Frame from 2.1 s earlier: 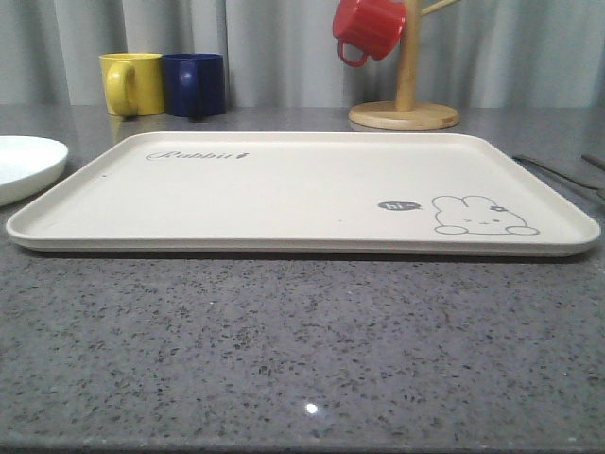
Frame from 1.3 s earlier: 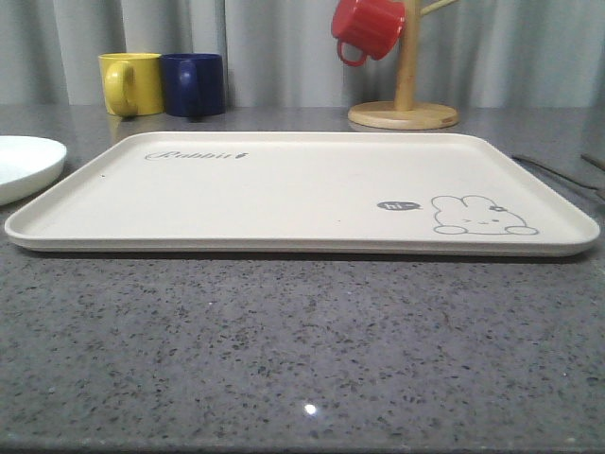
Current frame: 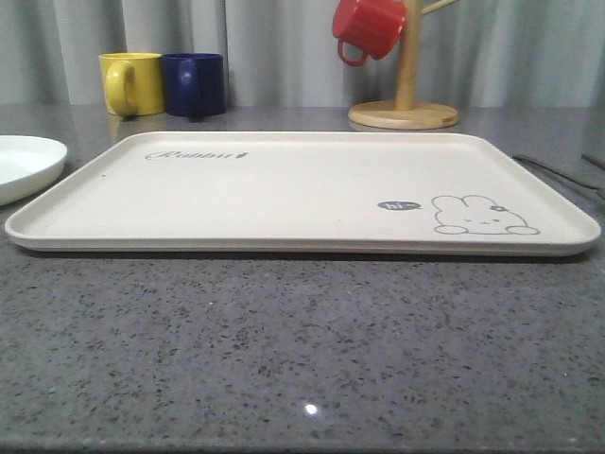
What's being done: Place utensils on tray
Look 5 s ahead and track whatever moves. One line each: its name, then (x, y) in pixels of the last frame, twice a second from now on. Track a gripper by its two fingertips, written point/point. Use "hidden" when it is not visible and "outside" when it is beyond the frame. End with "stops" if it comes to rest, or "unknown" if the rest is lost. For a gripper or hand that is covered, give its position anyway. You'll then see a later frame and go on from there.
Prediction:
white plate: (19, 168) (19, 168) (19, 168) (19, 168) (19, 168) (16, 136) (14, 102) (40, 45) (114, 92) (190, 146) (197, 169)
robot's left gripper: outside outside outside outside outside outside outside outside (70, 57)/(71, 57) (123, 120)/(124, 120) (127, 144)/(128, 143)

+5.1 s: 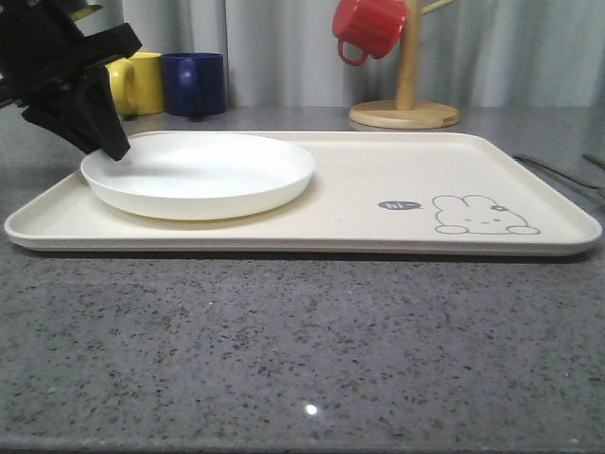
robot's left gripper: (125, 148)/(132, 147) (120, 115)/(155, 105) outside outside outside outside stops

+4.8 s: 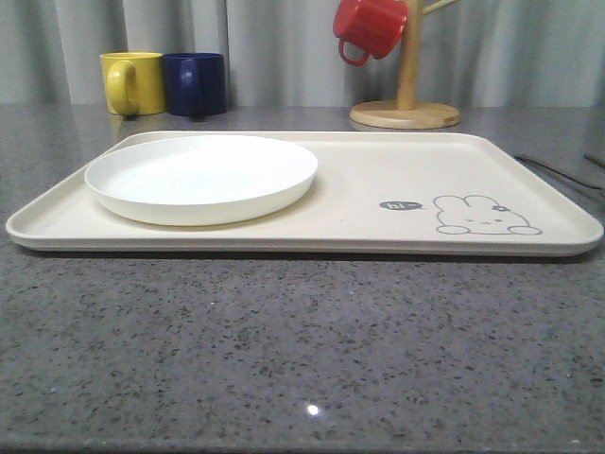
metal fork: (571, 179) (571, 179) (571, 179) (571, 179) (568, 144) (542, 86) (442, 143) (373, 187) (370, 191) stops
robot's right gripper: outside (592, 131)/outside (573, 172)/outside (579, 187)/outside (591, 168)/(597, 168) (543, 76)/(549, 77) (428, 131)/(434, 132) (370, 179)/(375, 180) (350, 175)/(386, 182) (435, 88)/(477, 94) outside

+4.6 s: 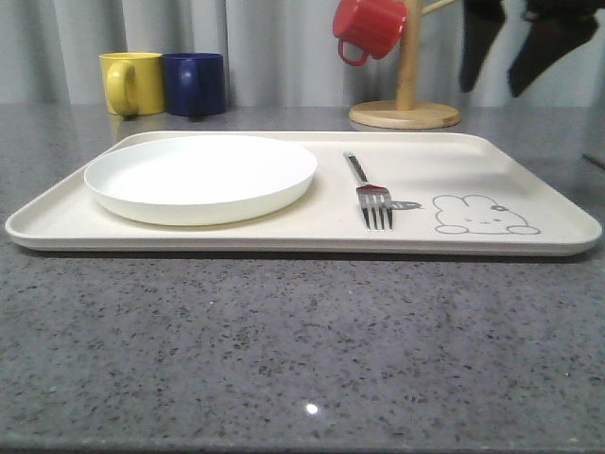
pair of metal chopsticks: (596, 163) (596, 163) (596, 163) (596, 163) (596, 163) (596, 163) (599, 147) (517, 152) (443, 165) (428, 195) (425, 196)
robot's right gripper: (481, 80)/(525, 83) outside outside outside outside outside outside (533, 104)/(547, 105) (424, 145)/(435, 147) (416, 177)/(427, 179) (404, 168)/(437, 174)

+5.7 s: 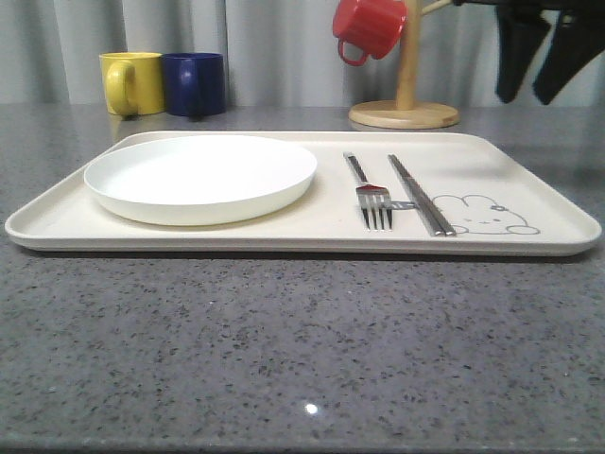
robot's right gripper: (510, 95)/(547, 96) outside outside outside outside outside outside outside (484, 126)/(491, 127) (471, 176)/(479, 177) (457, 165)/(486, 170)

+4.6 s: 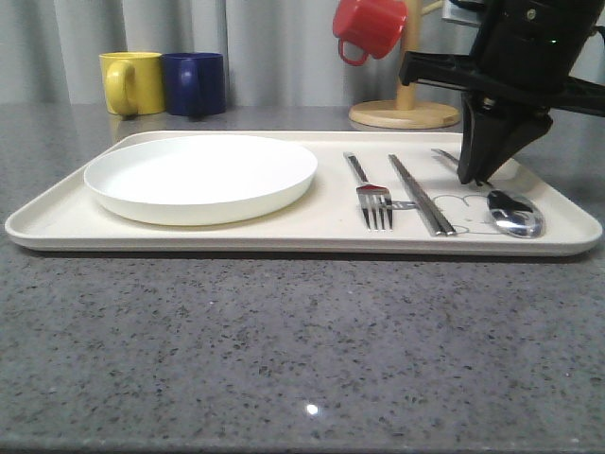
robot's right gripper: (469, 175)/(481, 177) (456, 154)/(486, 159) (555, 28)/(591, 29) outside outside outside outside outside outside outside outside

